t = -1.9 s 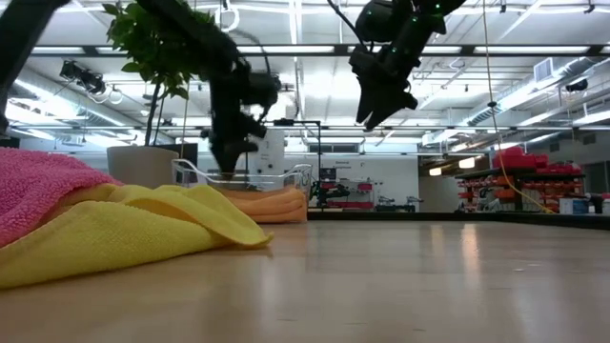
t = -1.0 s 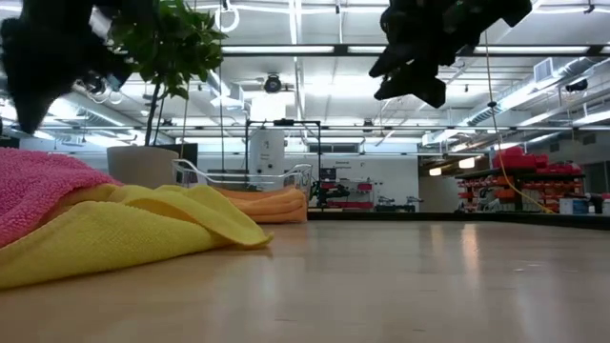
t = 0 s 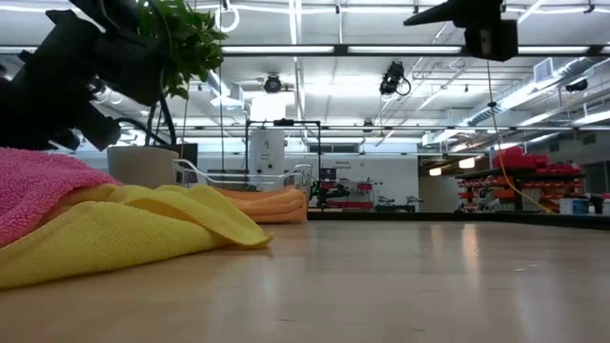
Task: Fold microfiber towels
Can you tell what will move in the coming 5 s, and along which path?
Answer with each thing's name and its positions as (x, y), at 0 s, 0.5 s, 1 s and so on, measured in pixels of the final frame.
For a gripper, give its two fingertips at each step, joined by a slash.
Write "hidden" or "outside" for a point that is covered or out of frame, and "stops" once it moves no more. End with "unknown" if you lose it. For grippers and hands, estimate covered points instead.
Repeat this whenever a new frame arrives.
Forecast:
orange microfiber towel: hidden (131, 107) (396, 24) (357, 107) (318, 189) (310, 206) (315, 205) (345, 205) (377, 208) (378, 210) (372, 116)
robot's left gripper: outside (166, 57)/(166, 57) outside (266, 154)/(277, 143) (245, 125)/(256, 113) (221, 109)/(230, 97) (303, 37)/(312, 17) (357, 80)/(371, 62) (405, 194)/(423, 189) (386, 225)/(398, 230) (371, 38)/(372, 38)
robot's right gripper: outside/(408, 26) outside outside/(468, 19) (519, 83)/(502, 105) (470, 208)/(448, 195) (438, 236)/(419, 222) (419, 228)/(418, 227) (470, 165)/(470, 166) (470, 175)/(470, 175) (469, 173)/(469, 173) (479, 149)/(479, 149)

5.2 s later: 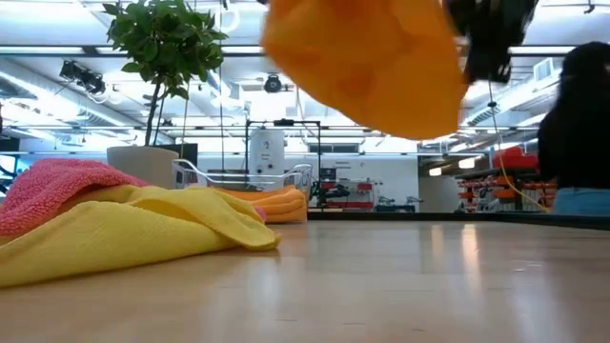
orange microfiber towel: (367, 52) (381, 107) (394, 162) (408, 216) (406, 202) (415, 167) (449, 72) (427, 75) (413, 81) (410, 93) (427, 103)
robot's left gripper: outside (273, 107)/(278, 92) (339, 191)/(337, 197) (337, 213)/(332, 221) (346, 212)/(345, 213) (355, 75)/(355, 75) outside outside outside outside outside
robot's right gripper: (467, 83)/(467, 84) (540, 175)/(540, 175) (513, 176)/(513, 176) (511, 174)/(511, 175) (510, 174)/(510, 175) (512, 76)/(512, 76) outside outside outside outside outside

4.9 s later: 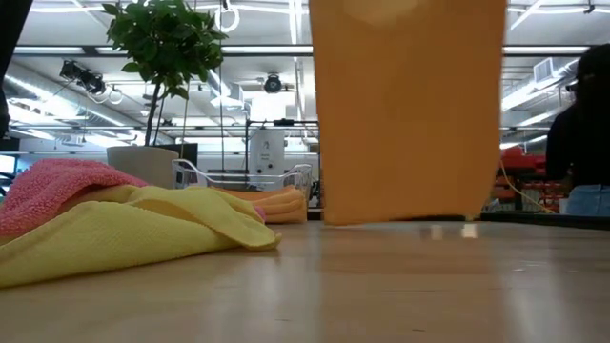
orange microfiber towel: (407, 103) (403, 101) (371, 96) (393, 123) (432, 172) (456, 195) (456, 179) (457, 162) (458, 164) (460, 192) (462, 221)
robot's left gripper: outside outside outside outside (331, 78)/(331, 78) (372, 55)/(373, 55) outside outside (269, 65)/(269, 64) (320, 142)/(320, 142) (305, 191)/(306, 190)
robot's right gripper: outside outside (459, 11)/(459, 11) outside outside outside outside outside outside outside outside

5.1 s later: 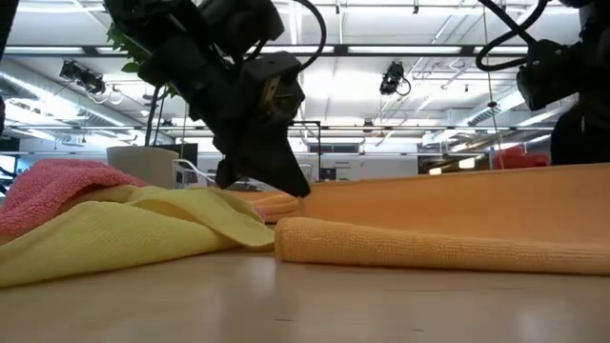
orange microfiber towel: (462, 227) (465, 232) (467, 236) (469, 239) (469, 239) (469, 239) (469, 239) (469, 239) (469, 237) (467, 225) (467, 228)
robot's left gripper: (307, 195)/(307, 194) (317, 194)/(318, 193) (313, 196)/(325, 179) (340, 171)/(345, 160) (336, 197)/(344, 187) (332, 202)/(347, 187) (332, 211)/(347, 192) (334, 217)/(345, 203) (341, 202)/(341, 201) (348, 174)/(348, 174) (338, 189)/(339, 187)

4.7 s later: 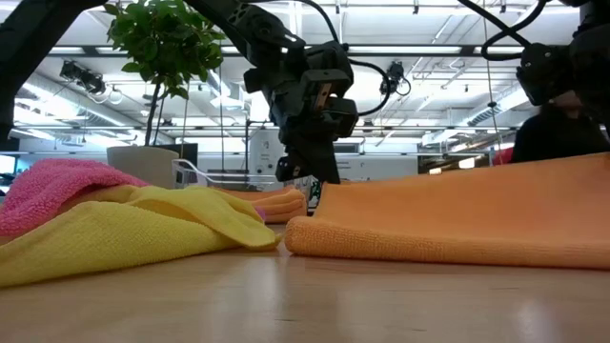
orange microfiber towel: (467, 217) (467, 235) (462, 242) (462, 242) (462, 242) (462, 242) (462, 242) (466, 216) (479, 118) (466, 163) (438, 217)
robot's left gripper: (335, 183)/(336, 182) (334, 196)/(338, 191) (331, 189)/(331, 178) (356, 188)/(348, 191) (329, 221)/(291, 235) (320, 239)/(294, 251) (316, 241)/(308, 245) (309, 240)/(309, 240) outside (313, 131)/(313, 130) (307, 188)/(307, 188)
robot's right gripper: outside outside outside outside outside outside outside outside outside outside (532, 189)/(534, 194)

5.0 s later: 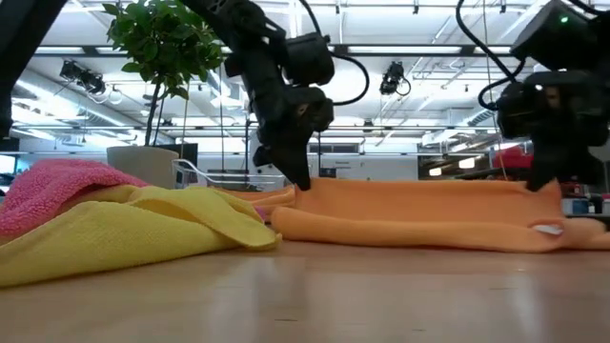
orange microfiber towel: (438, 217) (434, 231) (434, 232) (434, 232) (435, 232) (436, 232) (436, 232) (436, 232) (438, 232) (446, 232) (445, 232)
robot's left gripper: (307, 188)/(307, 188) (301, 209)/(301, 208) (304, 215)/(304, 214) (306, 214)/(307, 213) (306, 214)/(306, 214) (309, 213)/(310, 212) (307, 213)/(308, 213) (306, 213)/(307, 213) (307, 213)/(307, 213) (302, 215)/(303, 214) (300, 215)/(301, 215)
robot's right gripper: (532, 189)/(534, 194) (499, 132)/(506, 156) (550, 209)/(552, 224) (548, 213)/(545, 228) (600, 189)/(587, 210) (524, 196)/(517, 213) outside (575, 179)/(564, 198) (539, 226)/(533, 239) outside outside

